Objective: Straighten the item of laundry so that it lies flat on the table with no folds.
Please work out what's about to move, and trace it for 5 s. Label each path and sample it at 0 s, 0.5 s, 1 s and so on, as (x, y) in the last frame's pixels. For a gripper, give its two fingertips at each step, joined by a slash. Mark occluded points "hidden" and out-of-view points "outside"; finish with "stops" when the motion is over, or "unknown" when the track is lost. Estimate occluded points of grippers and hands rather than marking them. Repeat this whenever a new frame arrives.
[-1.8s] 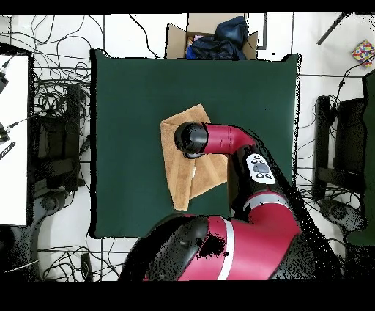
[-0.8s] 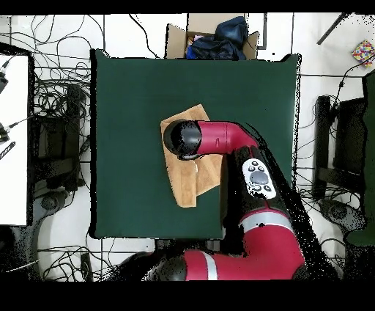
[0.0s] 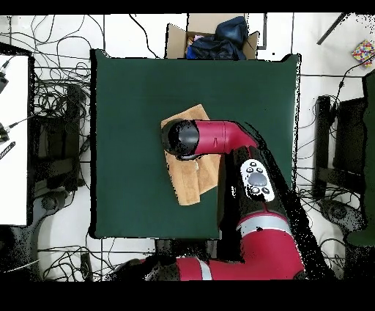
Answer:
orange towel: (195, 154) (195, 154) (193, 154) (191, 153) (191, 153) (189, 151) (182, 146) (178, 142) stops
gripper: (185, 138)/(185, 138) (185, 142)/(185, 142) (166, 144)/(166, 144) (161, 141)/(161, 141) (169, 141)/(169, 141) (162, 135)/(162, 135) (147, 130)/(147, 130) (140, 130)/(140, 130) (135, 132)/(145, 131) (135, 132)/(146, 130) (151, 130)/(163, 129)

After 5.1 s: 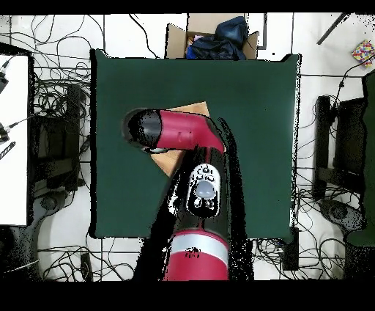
gripper: (161, 130)/(172, 130) (192, 135)/(203, 137) (191, 142)/(202, 143) (182, 142)/(194, 142) (178, 144)/(189, 144) (177, 149)/(188, 148) (179, 155)/(189, 154) (178, 161)/(189, 160) (180, 160)/(190, 159) (183, 162)/(193, 161) (184, 165)/(194, 164)

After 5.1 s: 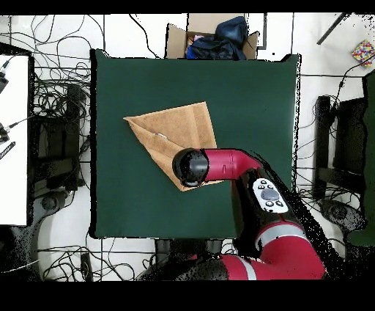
gripper: (184, 165)/(194, 164) (184, 165)/(194, 164) (185, 164)/(195, 162) (186, 166)/(196, 164) (186, 165)/(196, 163) (189, 164)/(191, 164) (190, 164)/(190, 164) (190, 164)/(190, 164) (191, 162)/(191, 162) (195, 157)/(195, 157) (195, 156)/(198, 155)

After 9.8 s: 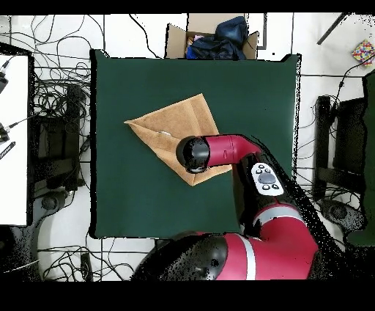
gripper: (189, 153)/(199, 151) (188, 156)/(197, 154) (188, 155)/(197, 154) (191, 154)/(191, 154) (191, 154)/(191, 154) (192, 156)/(192, 156) (192, 155)/(192, 155) (191, 157)/(191, 157) (181, 164)/(181, 164) (181, 164)/(181, 164) (182, 168)/(182, 168)

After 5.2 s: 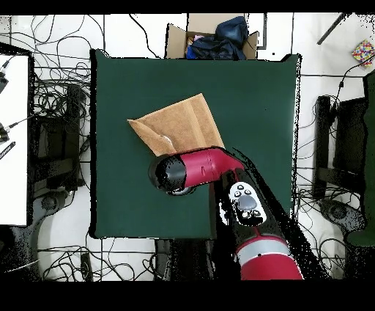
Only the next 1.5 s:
gripper: (181, 172)/(181, 172) (173, 180)/(173, 180) (168, 182)/(168, 182) (162, 183)/(172, 179)

